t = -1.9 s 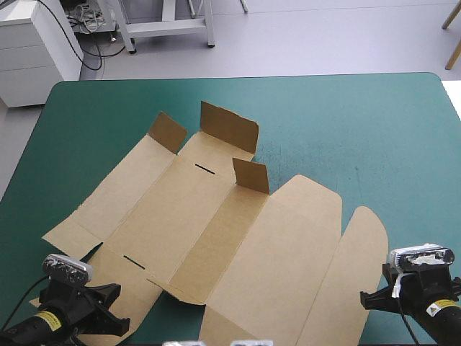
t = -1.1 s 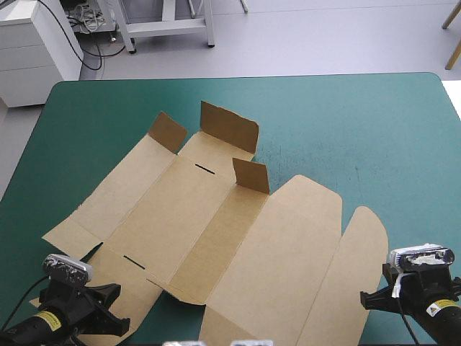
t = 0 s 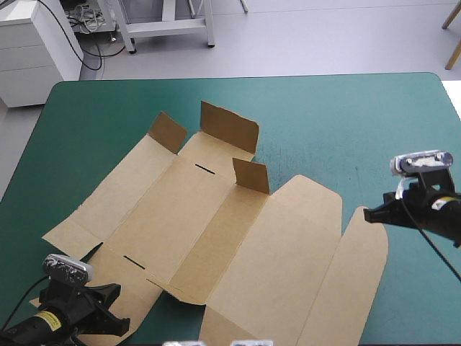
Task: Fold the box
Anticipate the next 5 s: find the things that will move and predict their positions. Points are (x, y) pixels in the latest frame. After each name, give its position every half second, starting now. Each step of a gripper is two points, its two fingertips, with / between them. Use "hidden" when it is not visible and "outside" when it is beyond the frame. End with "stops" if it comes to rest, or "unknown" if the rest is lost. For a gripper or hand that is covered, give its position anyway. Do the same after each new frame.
brown cardboard box: (220, 239) (220, 239) (220, 239) (220, 239) (220, 239) (220, 239) (221, 239) (221, 239) (222, 238) (221, 234) (219, 226)
right gripper: (365, 216)/(384, 197) (323, 153)/(340, 139) (264, 133)/(278, 122) (248, 144)/(261, 135) (240, 151)/(256, 148) (238, 163)/(257, 162) (241, 170)/(256, 169) (241, 174)/(254, 172) (241, 178)/(251, 176) (241, 174)/(248, 171) (241, 163)/(244, 159)

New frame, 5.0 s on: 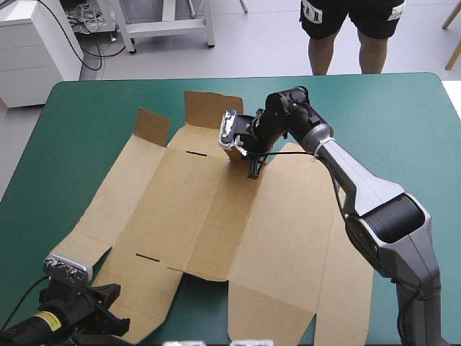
brown cardboard box: (219, 226) (213, 234) stops
left gripper: (120, 288)/(129, 324) (120, 288)/(129, 324) (120, 288)/(129, 324) (120, 288)/(129, 324) (120, 288)/(129, 324) (120, 288)/(129, 324) (120, 287)/(130, 320) (128, 243)/(140, 259) (86, 212)/(86, 228) (47, 187)/(37, 204) (42, 196)/(31, 215)
right gripper: (241, 161)/(244, 158) (220, 172)/(222, 168) (217, 177)/(218, 173) (216, 180)/(218, 163) (273, 147)/(282, 125) (364, 149)/(386, 130) (377, 247)/(397, 234) (373, 243)/(394, 230) stops

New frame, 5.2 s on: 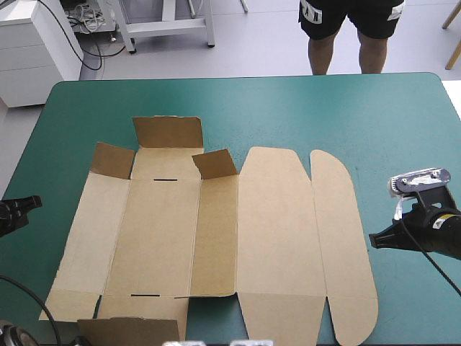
brown cardboard box: (212, 237) (212, 237) (212, 237) (212, 237) (213, 237) (216, 237) (223, 236) (240, 231) (254, 227) (257, 230) (260, 233)
left gripper: (40, 200)/(28, 220) (54, 222)/(42, 231) (70, 240)/(55, 245) (88, 254)/(71, 257) (108, 258)/(90, 261) (106, 257)/(97, 259) (108, 246)/(105, 248) (132, 220)/(129, 222) (161, 201)/(158, 202) (184, 194)/(181, 194) (206, 187)/(204, 185)

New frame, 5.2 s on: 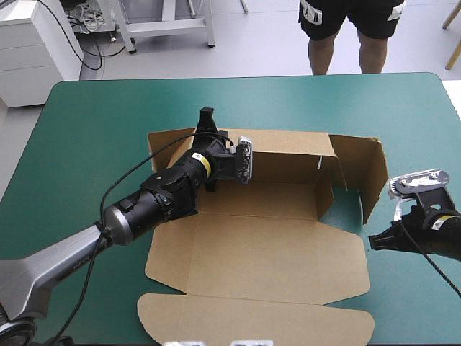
left gripper: (213, 185)/(211, 182) (216, 175)/(215, 171) (217, 172)/(216, 167) stops
right gripper: (370, 243)/(391, 230) (370, 244)/(391, 231) (368, 237)/(388, 228) (354, 220)/(362, 228) (353, 192)/(358, 204) (354, 126)/(360, 134) (342, 121)/(345, 131) (343, 154)/(348, 164) (336, 186)/(342, 195) (331, 200)/(338, 211) (320, 194)/(332, 209)

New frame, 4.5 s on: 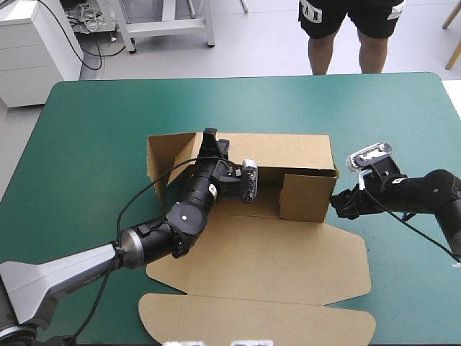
brown cardboard box: (256, 236) (256, 236) (256, 236) (256, 236) (260, 234) (262, 232) (262, 234) (264, 243) (264, 244) (263, 239) (262, 225)
left gripper: (217, 172)/(216, 167) (217, 172)/(216, 167) (217, 172)/(216, 167) (217, 172)/(216, 167) (214, 170)/(214, 165) (217, 177)/(218, 155) (228, 193)/(232, 147) (251, 214)/(261, 159) (205, 173)/(178, 133) (154, 143)/(105, 120) (119, 157)/(95, 149)
right gripper: (331, 200)/(338, 211) (320, 194)/(332, 209) (315, 192)/(327, 209) (314, 189)/(323, 208) (314, 179)/(313, 200) (314, 174)/(306, 197) (311, 177)/(304, 195) (301, 190)/(307, 190) (299, 183)/(306, 182) (293, 167)/(303, 169) (279, 145)/(297, 150)

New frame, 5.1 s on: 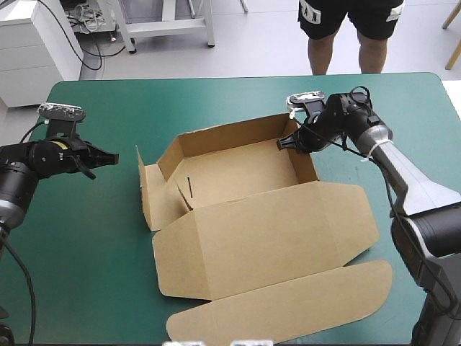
brown cardboard box: (262, 223) (262, 223) (262, 223) (262, 223) (262, 213) (263, 190) (263, 173) (261, 172) (243, 178) (242, 194) (229, 202)
left gripper: (117, 159)/(94, 154) (107, 164)/(89, 159) (104, 165)/(88, 162) (105, 166)/(89, 162) (102, 164)/(89, 159) (94, 158)/(87, 150) (93, 152)/(90, 142) (108, 145)/(104, 137) (118, 145)/(114, 138) (135, 141)/(133, 134) (137, 142)/(135, 135)
right gripper: (278, 145)/(297, 150) (282, 135)/(300, 143) (287, 120)/(305, 126) (282, 137)/(299, 145) (288, 138)/(304, 146) (309, 117)/(322, 124) (325, 101)/(336, 108) (329, 98)/(338, 105) (310, 99)/(319, 106) (281, 112)/(294, 120) (262, 118)/(276, 126)

